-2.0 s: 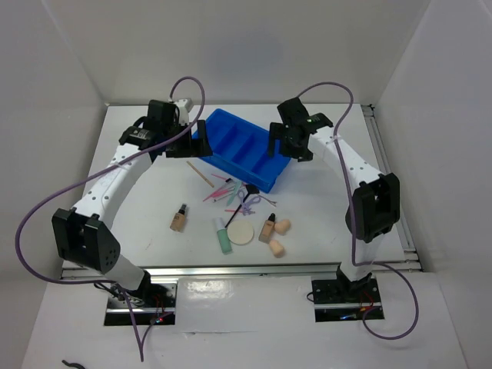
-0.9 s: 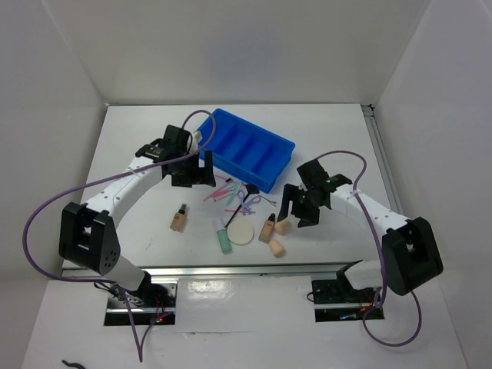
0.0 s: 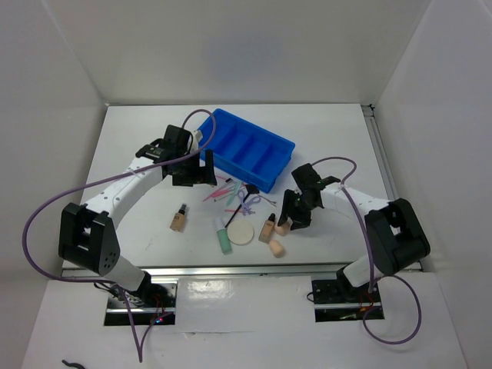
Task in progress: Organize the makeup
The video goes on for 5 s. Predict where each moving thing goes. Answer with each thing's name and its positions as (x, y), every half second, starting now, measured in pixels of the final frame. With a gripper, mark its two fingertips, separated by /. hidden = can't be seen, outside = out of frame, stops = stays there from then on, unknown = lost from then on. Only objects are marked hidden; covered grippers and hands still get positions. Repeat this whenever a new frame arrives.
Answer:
beige makeup sponge: (283, 228) (283, 218) (281, 164) (279, 157) (276, 154) stops
beige makeup sponge: (276, 248) (276, 248) (276, 248) (276, 248) (276, 248) (276, 248) (275, 248) (268, 213) (272, 146) (268, 171) (265, 176)
robot's left gripper: (194, 185)/(216, 183) (196, 185)/(218, 184) (195, 177)/(218, 176) (190, 180)/(213, 179) (179, 178)/(202, 176) (177, 176)/(200, 172) (178, 178)/(201, 174) (180, 173)/(202, 169) (181, 179)/(203, 175) (170, 194)/(194, 189) (163, 219)/(186, 214)
robot's right gripper: (279, 224)/(290, 228) (287, 222)/(287, 222) (284, 166)/(284, 166) (266, 152)/(280, 154) (274, 180)/(297, 182) (266, 251)/(288, 249) (271, 250)/(282, 248) (270, 220)/(271, 220) (273, 149)/(273, 149) (269, 150)/(288, 154) (269, 140)/(291, 145)

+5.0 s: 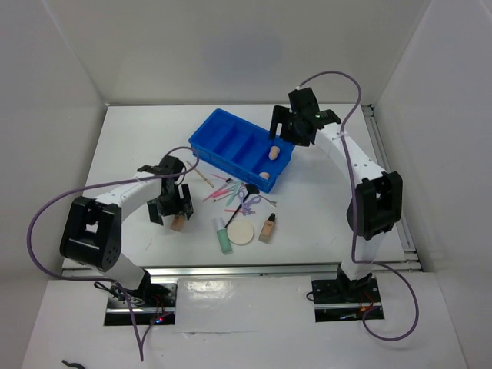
beige makeup sponge: (274, 153) (274, 153) (274, 153) (274, 153) (274, 153) (273, 154) (273, 154) (273, 154) (274, 151) (275, 145) (277, 142)
beige makeup sponge: (264, 176) (267, 176) (267, 176) (267, 176) (267, 176) (266, 176) (266, 176) (266, 176) (269, 173) (272, 166) (273, 163)
foundation bottle with black cap: (178, 219) (184, 209) (207, 169) (231, 128) (247, 143) (253, 153) (257, 154) (258, 154) (256, 152) (252, 149) (250, 148)
robot's left gripper: (163, 223)/(187, 218) (171, 225)/(186, 221) (177, 207)/(188, 205) (225, 125)/(236, 125) (246, 150)/(255, 151) (244, 149)/(261, 151) (217, 125)/(235, 125) (176, 133)/(193, 129) (188, 148)/(200, 145) (190, 158)/(204, 155) (176, 138)/(198, 134)
robot's right gripper: (270, 138)/(292, 142) (273, 140)/(295, 144) (275, 143)/(297, 147) (287, 141)/(309, 146) (305, 144)/(328, 152) (298, 156)/(321, 165) (284, 164)/(303, 172) (277, 166)/(292, 173) (279, 161)/(285, 164) (277, 140)/(295, 147) (287, 143)/(309, 151)

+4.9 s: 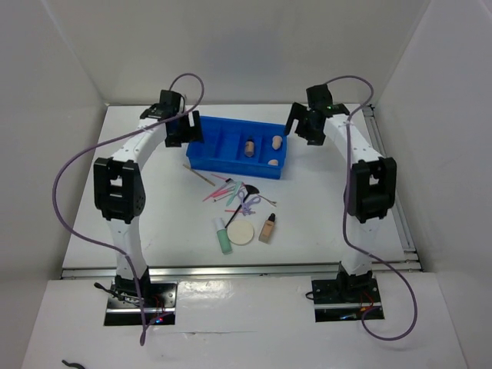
foundation bottle with black cap: (267, 229) (267, 229) (267, 229) (267, 214) (261, 186) (255, 157) (247, 144) (242, 151) stops
green bottle with white cap: (222, 236) (222, 236) (222, 236) (222, 236) (222, 236) (222, 236) (222, 236) (221, 236) (220, 234) (229, 187) (248, 148)
robot's left gripper: (181, 145)/(202, 141) (184, 182)/(206, 178) (188, 209)/(211, 205) (194, 208)/(216, 204) (200, 212)/(222, 210) (207, 226)/(227, 223) (212, 229)/(231, 226) (215, 238)/(229, 237) (216, 236)/(225, 235) (227, 180)/(236, 180) (246, 146)/(254, 145)
robot's right gripper: (285, 135)/(306, 142) (260, 210)/(283, 215) (257, 228)/(276, 231) (264, 220)/(274, 221) (254, 130)/(263, 131) (249, 137)/(257, 138) (244, 141)/(253, 142) (243, 136)/(256, 138) (259, 119)/(274, 122) (279, 133)/(293, 136) (314, 137)/(328, 143)

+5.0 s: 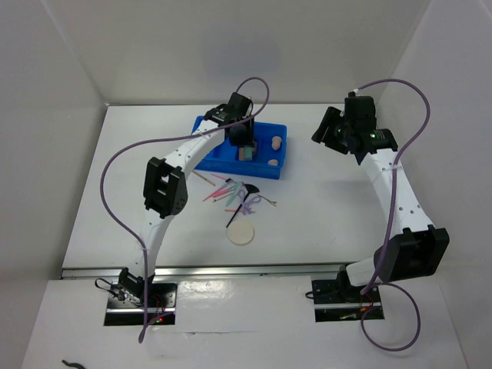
round cream powder puff: (241, 232) (241, 232) (241, 232) (241, 232) (241, 232) (241, 232) (241, 232) (241, 232) (241, 232) (244, 226) (258, 193)
robot's left gripper: (246, 146)/(254, 145) (247, 144)/(262, 143) (237, 136)/(251, 136) (220, 138)/(220, 138) (200, 150)/(200, 150) (196, 152)/(196, 152) (190, 151)/(190, 151) (184, 157)/(184, 157) (185, 160)/(185, 160) stops
robot's right gripper: (314, 137)/(328, 143) (310, 144)/(327, 151) (296, 164)/(312, 169) (276, 172)/(276, 172) (254, 141)/(254, 141) (252, 137)/(252, 137) (250, 149)/(268, 150) (238, 221)/(259, 215) (243, 236)/(259, 231) (252, 231)/(252, 231) (264, 193)/(264, 193)

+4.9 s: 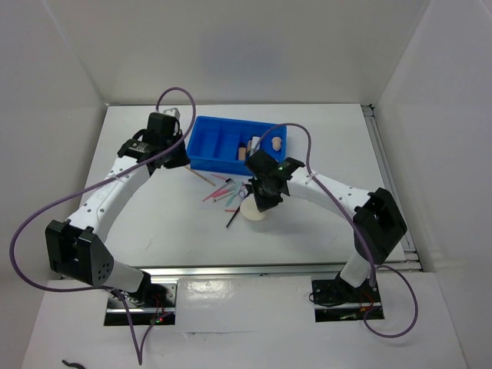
round cream powder puff: (254, 208) (276, 128) (280, 132) (271, 139) (269, 145) (272, 150) stops
robot's left gripper: (188, 160)/(188, 160) (187, 160)/(187, 160) (186, 161)/(186, 161) (187, 162)/(187, 162) (187, 162)/(187, 162) (187, 162)/(187, 162) (187, 161)/(187, 161) (188, 175)/(198, 171) (197, 185)/(206, 178) (201, 186)/(209, 179) (203, 181)/(210, 176)
robot's right gripper: (262, 209)/(262, 209) (285, 124)/(285, 124) (286, 135)/(286, 135) (279, 138)/(279, 138) (275, 143)/(275, 143) (278, 148)/(278, 148) (269, 142)/(282, 140) (279, 132)/(283, 132) (282, 148)/(287, 147) (288, 147)/(293, 147) (287, 149)/(292, 149)

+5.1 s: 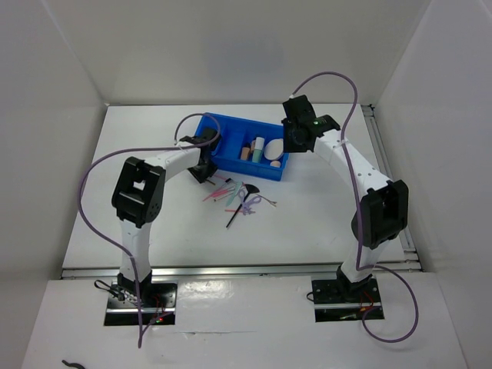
thin gold makeup pencil: (199, 175) (195, 180) (183, 188) (200, 163) (212, 135) (209, 137) (206, 142) stops
robot's left gripper: (203, 182)/(209, 176) (199, 187)/(201, 185) (186, 197)/(187, 197) (197, 168)/(198, 168) (217, 131)/(218, 131) (208, 138)/(209, 138) (199, 137)/(216, 139) (180, 135)/(200, 132) (195, 160)/(211, 157) (178, 148)/(199, 145) (228, 192)/(242, 196)
robot's right gripper: (287, 150)/(292, 150) (287, 152)/(292, 152) (286, 153)/(291, 153) (287, 153)/(292, 153) (288, 152)/(293, 152) (291, 151)/(296, 151) (289, 152)/(295, 152) (279, 155)/(299, 158) (283, 150)/(298, 153) (284, 127)/(306, 132) (295, 144)/(315, 149)

